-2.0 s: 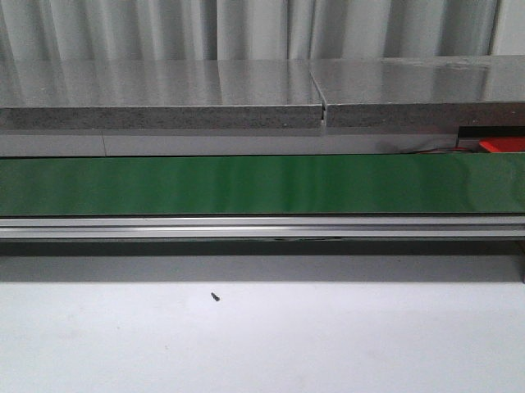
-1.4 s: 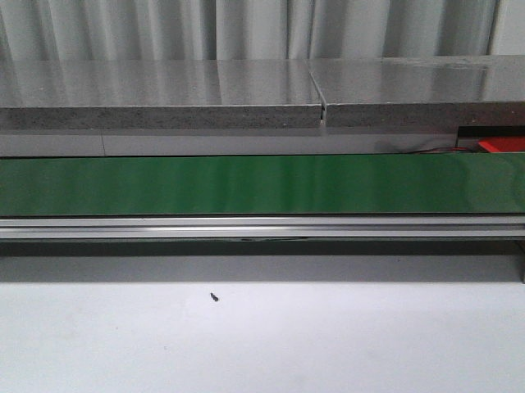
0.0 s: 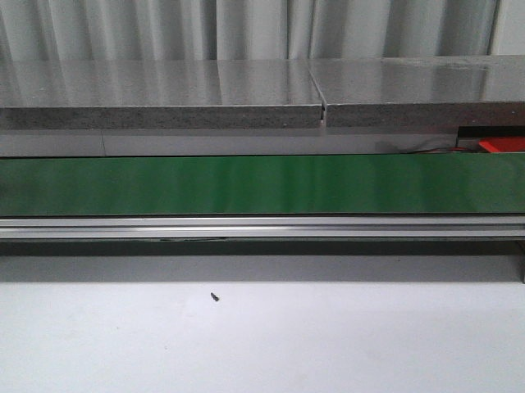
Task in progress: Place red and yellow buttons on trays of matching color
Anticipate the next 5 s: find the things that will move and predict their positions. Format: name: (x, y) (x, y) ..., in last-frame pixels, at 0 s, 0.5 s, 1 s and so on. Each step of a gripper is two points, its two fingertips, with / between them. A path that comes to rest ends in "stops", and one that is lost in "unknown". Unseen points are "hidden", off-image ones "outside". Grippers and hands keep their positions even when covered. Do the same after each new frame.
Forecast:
yellow push button: hidden hidden (1, 179) (7, 160) (25, 156) (50, 156) (77, 156) (103, 155) (128, 155) (157, 155) (186, 154)

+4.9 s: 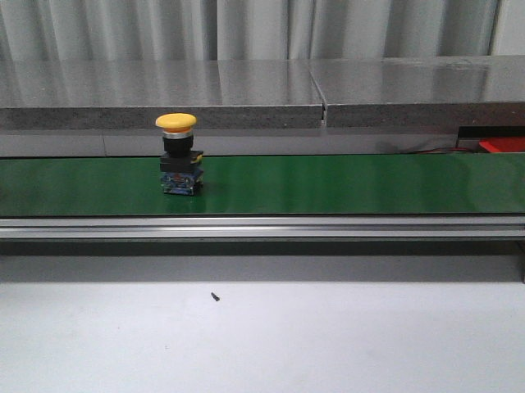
yellow push button: (180, 155) (209, 154) (236, 154) (260, 154) (286, 153) (314, 153) (343, 152) (373, 152) (409, 124) (432, 97) hidden
red push button: hidden hidden hidden (10, 168) (26, 161) (49, 158) (78, 158) (107, 158) (137, 157) (164, 157) (190, 157)
robot's right gripper: outside outside outside outside outside outside (418, 51)/(478, 48) (361, 118)/(411, 112) (372, 145)/(400, 141) (477, 79)/(509, 79) outside

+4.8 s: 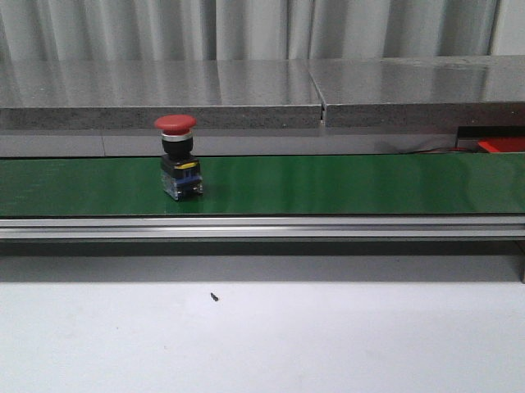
red push button: (179, 157) (208, 156) (236, 156) (264, 156) (291, 156) (316, 156) (346, 156) (376, 155) (403, 155) (430, 155) (441, 143)
robot's right gripper: outside outside outside outside outside outside outside (474, 96)/outside (419, 142)/(465, 134) (411, 150)/(438, 146) (484, 105)/(513, 103)

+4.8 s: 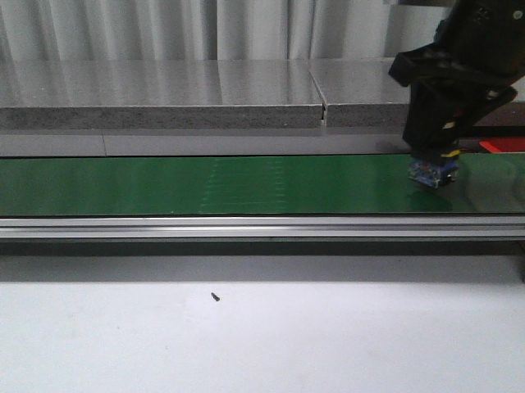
robot's right gripper: (423, 138)/(451, 134) outside outside outside outside outside outside outside outside stops

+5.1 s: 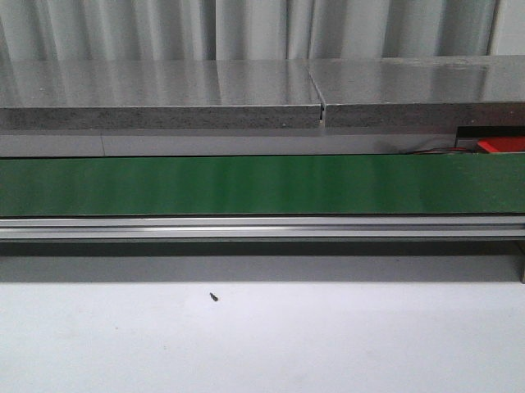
yellow push button: hidden hidden hidden hidden hidden hidden hidden hidden hidden (2, 181) (5, 167)

